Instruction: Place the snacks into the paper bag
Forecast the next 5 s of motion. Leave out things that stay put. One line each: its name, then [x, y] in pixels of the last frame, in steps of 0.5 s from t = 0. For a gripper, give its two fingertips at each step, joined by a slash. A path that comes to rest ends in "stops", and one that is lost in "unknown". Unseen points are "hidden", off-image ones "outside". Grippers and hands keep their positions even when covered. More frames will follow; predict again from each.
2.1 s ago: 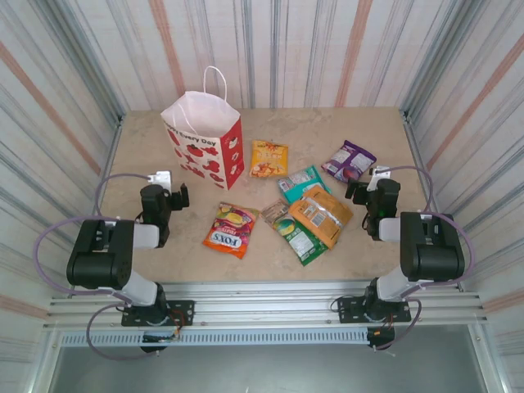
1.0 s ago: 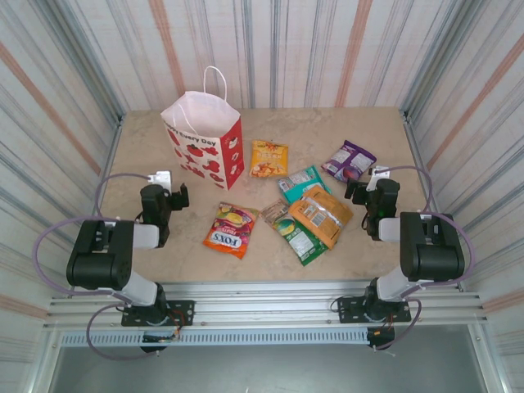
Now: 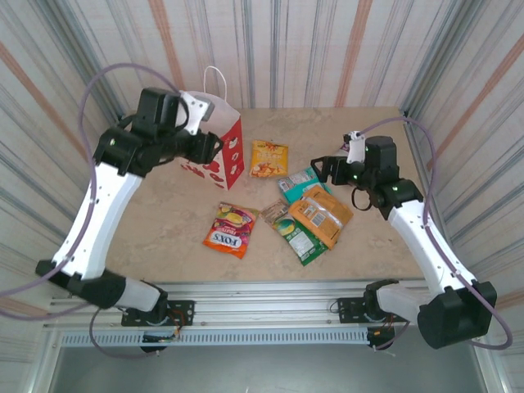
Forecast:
red and white paper bag: [206, 139] [206, 139] [206, 139] [191, 157] [176, 175] [167, 187] [157, 189] [154, 188] [154, 188] [156, 186] [168, 176]
robot's left gripper: [201, 138]/[221, 145] [217, 130]/[235, 137] [230, 135]/[238, 138] [218, 138]/[219, 138] [187, 166]/[187, 166] [179, 182]/[179, 182] [171, 171]/[189, 187] [162, 158]/[190, 161] [174, 170]/[197, 167] [182, 164]/[182, 164] [191, 160]/[191, 161]
robot's right gripper: [312, 164]/[337, 163] [307, 171]/[332, 170] [300, 177]/[324, 176] [294, 179]/[318, 176] [271, 185]/[293, 178] [237, 191]/[259, 181] [223, 188]/[244, 178] [209, 183]/[231, 174] [211, 182]/[233, 172] [216, 182]/[239, 172] [225, 182]/[250, 172]

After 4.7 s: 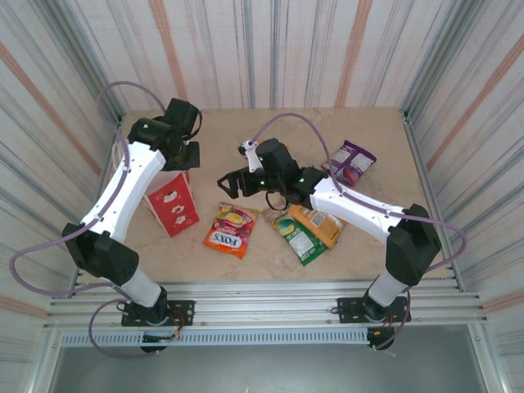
red and white paper bag: [159, 184] [175, 170] [183, 170] [187, 171] stops
Fox's fruit candy packet: [231, 230] [231, 230] [231, 230] [231, 230] [231, 230] [231, 230] [231, 230] [229, 230] [239, 219] [256, 202] [262, 189]
robot's left gripper: [184, 163]/[184, 163] [191, 163]/[191, 163] [198, 169]/[198, 169] [189, 173]/[199, 178] [175, 168]/[205, 181] [175, 179]/[205, 190] [175, 209]/[203, 216] [177, 212]/[204, 219] [183, 209]/[209, 214] [199, 207]/[217, 213] [207, 198]/[222, 211]
robot's right gripper: [220, 184]/[243, 175] [228, 183]/[253, 174] [232, 182]/[257, 173] [232, 182]/[257, 172] [235, 185]/[260, 177] [240, 194]/[266, 190] [248, 225]/[262, 229] [240, 224]/[250, 228] [253, 223]/[254, 223] [264, 202]/[265, 201] [278, 187]/[279, 186]

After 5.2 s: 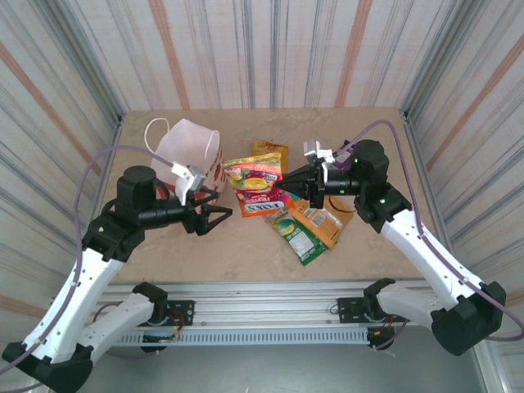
Fox's fruit candy packet: [258, 184] [255, 183] [253, 183] [249, 177] [239, 143] [212, 94] [179, 97] [187, 148] [187, 177] [187, 177] hidden
robot's left gripper: [218, 195]/[231, 212] [232, 186]/[240, 207] [241, 186]/[245, 202] [240, 184]/[242, 188] [231, 149]/[234, 153] [203, 95]/[207, 98] [174, 106]/[178, 108] [180, 141]/[185, 143] [178, 115]/[196, 125] [248, 136]/[261, 152] [293, 171]/[306, 180]
robot's right gripper: [277, 184]/[277, 183] [275, 183]/[275, 182] [273, 180]/[273, 179] [271, 175]/[271, 170] [278, 163]/[285, 151] [274, 170]/[283, 159] [269, 176]/[278, 166] [265, 180]/[274, 171] [274, 179]/[285, 174] [314, 173]/[327, 178] [339, 202]/[351, 213]

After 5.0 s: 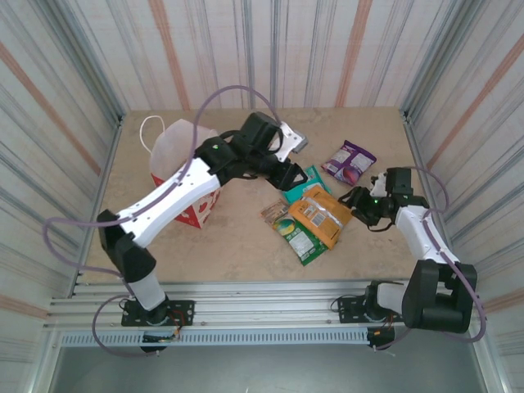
large orange snack pouch: [321, 215] [321, 215] [321, 215] [322, 213] [322, 210] [319, 203] [312, 187] [293, 204] [284, 209] [282, 209] [276, 198]
robot's left gripper: [292, 170]/[305, 180] [301, 192]/[312, 196] [302, 206]/[309, 209] [304, 208]/[311, 210] [306, 207]/[312, 210] [301, 197]/[311, 201] [290, 163]/[302, 178] [274, 174]/[279, 201] [278, 189]/[281, 207] [281, 200]/[282, 208] [278, 193]/[278, 193]
robot's right gripper: [338, 200]/[350, 212] [337, 219]/[348, 232] [335, 216]/[344, 229] [334, 204]/[340, 216] [329, 205]/[334, 213] [334, 203]/[335, 204] [329, 188]/[330, 187] [300, 205]/[300, 204] [293, 208]/[293, 208] [293, 206]/[293, 206] [297, 196]/[306, 178]

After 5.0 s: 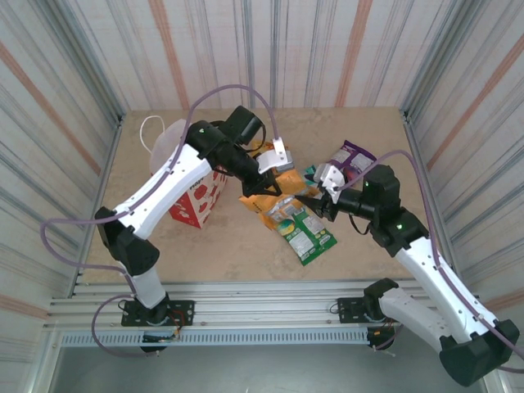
large orange snack pouch: [276, 198] [252, 122] [189, 84] [182, 137] [187, 150] [193, 163] hidden [195, 168] stops
robot's left gripper: [278, 194]/[278, 194] [246, 126]/[246, 127] [188, 94]/[189, 94] [179, 130]/[184, 132] [173, 116]/[190, 123] [224, 131]/[238, 142] [277, 178]/[290, 186] [283, 228]/[298, 229] [280, 235]/[294, 230] [283, 239]/[296, 232] [287, 242]/[299, 235]
robot's right gripper: [296, 197]/[305, 178] [305, 184]/[320, 172] [298, 186]/[312, 176] [295, 186]/[309, 178] [294, 189]/[310, 183] [308, 188]/[323, 189] [321, 201]/[336, 206] [320, 204]/[335, 209] [312, 211]/[327, 215] [313, 223]/[325, 227] [314, 232]/[320, 235]

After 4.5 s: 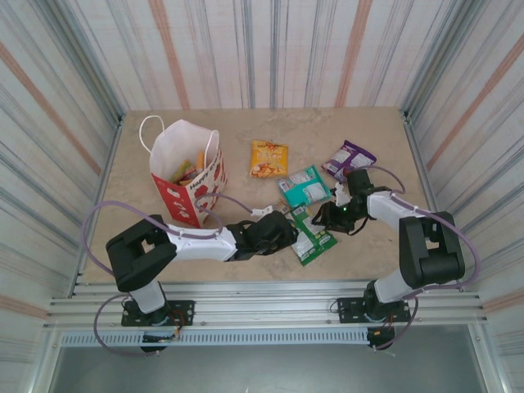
green snack packet: [305, 234] [304, 235] [303, 236] [302, 231] [302, 200] [281, 150] [233, 101] [195, 94] [181, 124] [174, 152] hidden
robot's left gripper: [283, 239]/[296, 232] [287, 242]/[299, 235] [289, 242]/[297, 238] [293, 234]/[295, 234] [305, 202]/[307, 203] [274, 151]/[277, 152] [227, 105]/[230, 106] [182, 92]/[185, 93] [170, 132]/[173, 133] [172, 153]/[175, 155] [172, 139]/[187, 148]
robot's right gripper: [313, 223]/[325, 227] [314, 232]/[320, 235] [311, 232]/[318, 236] [327, 214]/[336, 219] [331, 206]/[339, 210] [308, 203]/[316, 203] [295, 201]/[304, 200] [293, 203]/[301, 201] stops

